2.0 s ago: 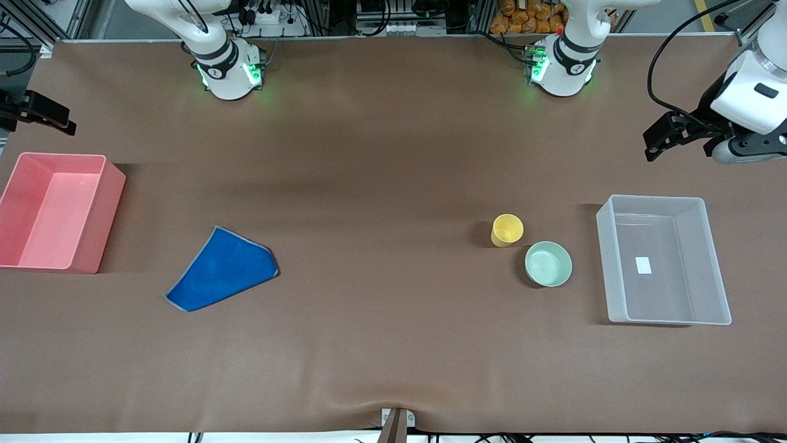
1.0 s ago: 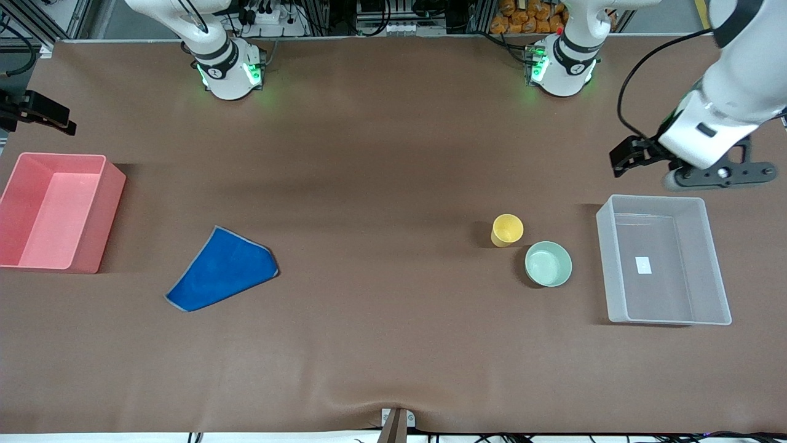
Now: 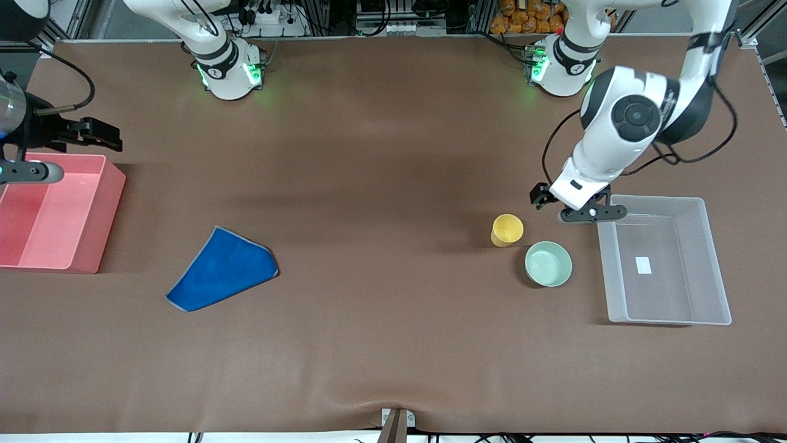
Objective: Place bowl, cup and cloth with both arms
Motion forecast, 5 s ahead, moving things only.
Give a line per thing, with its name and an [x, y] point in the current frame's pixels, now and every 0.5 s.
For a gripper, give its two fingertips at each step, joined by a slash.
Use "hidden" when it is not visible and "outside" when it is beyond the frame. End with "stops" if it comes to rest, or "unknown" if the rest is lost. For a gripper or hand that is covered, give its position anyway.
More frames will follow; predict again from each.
yellow cup: [507, 230] [507, 230] [507, 230] [518, 233] [530, 237] [588, 234] [653, 229] [653, 230] hidden hidden hidden
robot's left gripper: [539, 206]/[574, 204] [523, 219]/[546, 216] [517, 228]/[537, 225] [521, 232]/[522, 232] [533, 237]/[534, 236] [605, 233]/[607, 233] [671, 232]/[672, 232] [671, 234]/[672, 234] [668, 238]/[686, 242] [634, 244]/[671, 246] [576, 268]/[612, 270]
robot's right gripper: [68, 147]/[119, 146] [85, 154]/[135, 152] [116, 169]/[162, 164] [142, 189]/[184, 183] [144, 225]/[182, 216] [148, 251]/[184, 239] [151, 271]/[186, 258] [152, 283]/[186, 269] [150, 293]/[183, 280] [151, 294]/[182, 284] [155, 304]/[185, 296]

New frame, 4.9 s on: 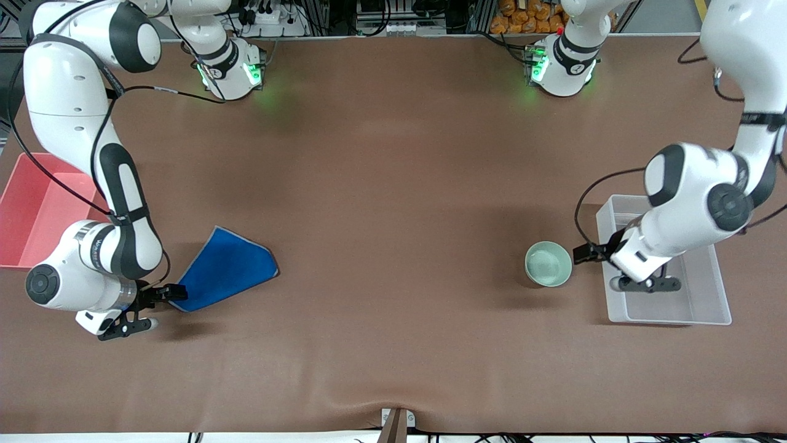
mint green bowl: [548, 263] [548, 263] [548, 263] [546, 263] [555, 279] [594, 281] [646, 276] [675, 266] [684, 262] stops
blue and grey cloth: [223, 268] [223, 268] [224, 268] [224, 270] [223, 272] [229, 276] [238, 277] [207, 270] [121, 248] [26, 226] [17, 202]
robot's left gripper: [577, 262]/[612, 263] [564, 273]/[599, 279] [546, 268]/[574, 275] [557, 272]/[566, 275] [577, 288]/[578, 288] [620, 287]/[621, 287] [676, 282]/[678, 282] [712, 274]/[713, 275] stops
robot's right gripper: [154, 304]/[184, 296] [164, 301]/[182, 297] [177, 293]/[178, 292] [175, 293]/[176, 293] [176, 283]/[176, 283] [191, 272]/[191, 271] [213, 257]/[214, 257] [186, 254]/[187, 253] [61, 227]/[62, 227] outside outside

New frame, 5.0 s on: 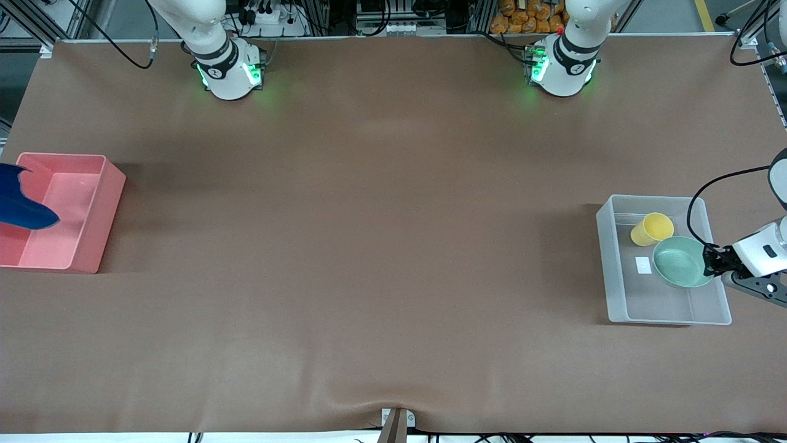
mint green bowl: [682, 262] [681, 262] [680, 263] [680, 263] [674, 266] [660, 272] [651, 274] [647, 281] stops
blue and grey cloth: [17, 202] [14, 203] [24, 213] [51, 230] [63, 230] stops
robot's left gripper: [708, 273]/[709, 273] [705, 273]/[706, 274] [705, 274]/[707, 274] [706, 275]/[707, 275] [699, 277]/[700, 277] [681, 284]/[682, 284] [671, 284]/[672, 285] [671, 285]/[683, 290] [694, 273]/[737, 289] [671, 253]/[712, 267] [630, 245]/[670, 249]
robot's right gripper: outside outside outside outside outside/[1, 206] outside/[24, 207] outside/[42, 194] [1, 178]/[49, 182] [19, 155]/[67, 160] [27, 146]/[75, 149] [24, 133]/[72, 139]

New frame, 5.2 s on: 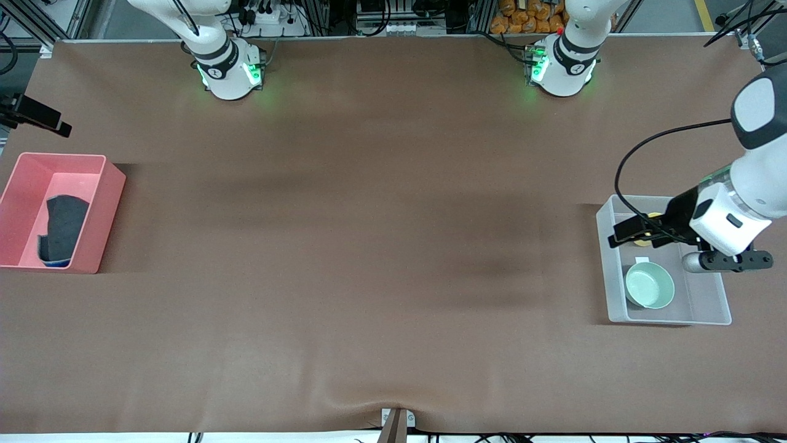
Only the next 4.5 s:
robot's left gripper: [613, 243]/[652, 243] [589, 234]/[630, 233] [556, 223]/[604, 226] [570, 215]/[621, 215] [626, 181]/[682, 179] [660, 179]/[714, 178] [666, 171]/[720, 170] [674, 170]/[729, 168] [682, 163]/[737, 165] [681, 157]/[736, 159]

